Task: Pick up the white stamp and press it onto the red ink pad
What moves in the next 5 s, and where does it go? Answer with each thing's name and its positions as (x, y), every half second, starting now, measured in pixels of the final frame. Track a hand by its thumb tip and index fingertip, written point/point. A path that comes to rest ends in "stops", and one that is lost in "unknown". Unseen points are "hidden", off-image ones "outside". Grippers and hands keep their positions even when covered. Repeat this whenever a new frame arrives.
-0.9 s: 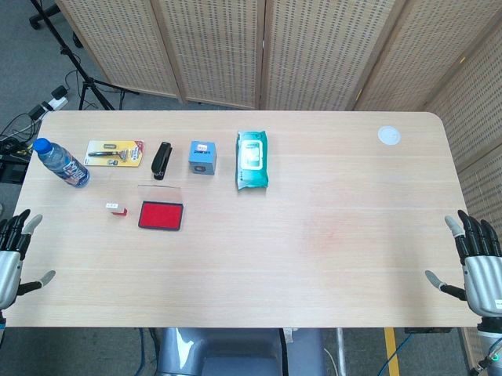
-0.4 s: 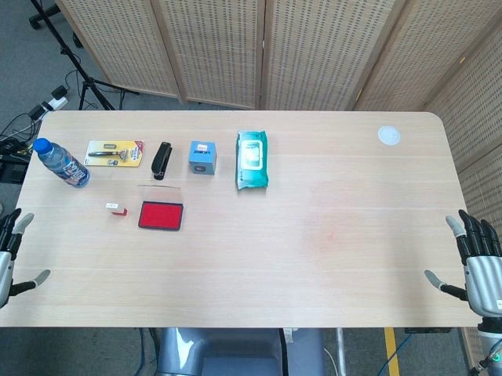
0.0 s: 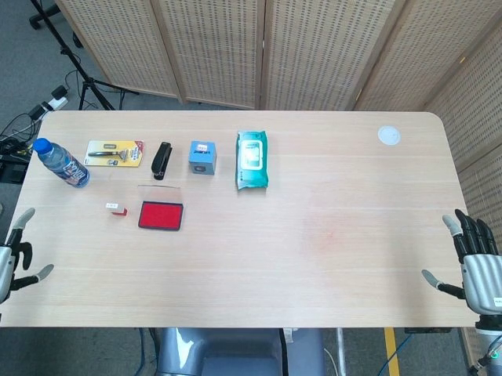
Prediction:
white stamp with red base: (116, 209) (116, 209) (116, 209) (116, 209) (116, 209) (116, 209) (117, 209) (122, 209) (139, 212) (147, 213) (150, 216)
left robot hand: (53, 266)/(34, 209) (74, 235)/(68, 183) (87, 207)/(89, 186) (99, 207)/(100, 194) (107, 208)/(110, 197) (112, 210)/(115, 201) (112, 210)/(115, 204) (115, 208)/(118, 204) (133, 214)/(136, 208) (144, 215)/(145, 208) (147, 218)/(148, 211)
right robot hand: (423, 271)/(444, 216) (420, 268)/(437, 215) (417, 268)/(434, 215) (418, 269)/(435, 215) (420, 269)/(437, 215) stops

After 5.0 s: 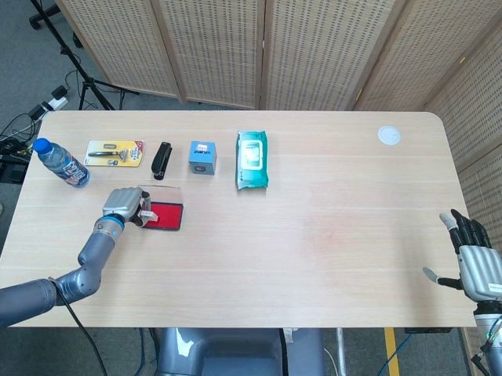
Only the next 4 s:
white stamp with red base: (150, 216) (151, 216) (151, 216) (150, 217) (137, 218) (137, 233) (139, 237) stops
left robot hand: (147, 218)/(148, 211) (148, 219)/(150, 211) (148, 219)/(150, 211) (147, 219)/(149, 211) (134, 220)/(137, 212) (133, 236)/(136, 229) (135, 239)/(138, 232) stops

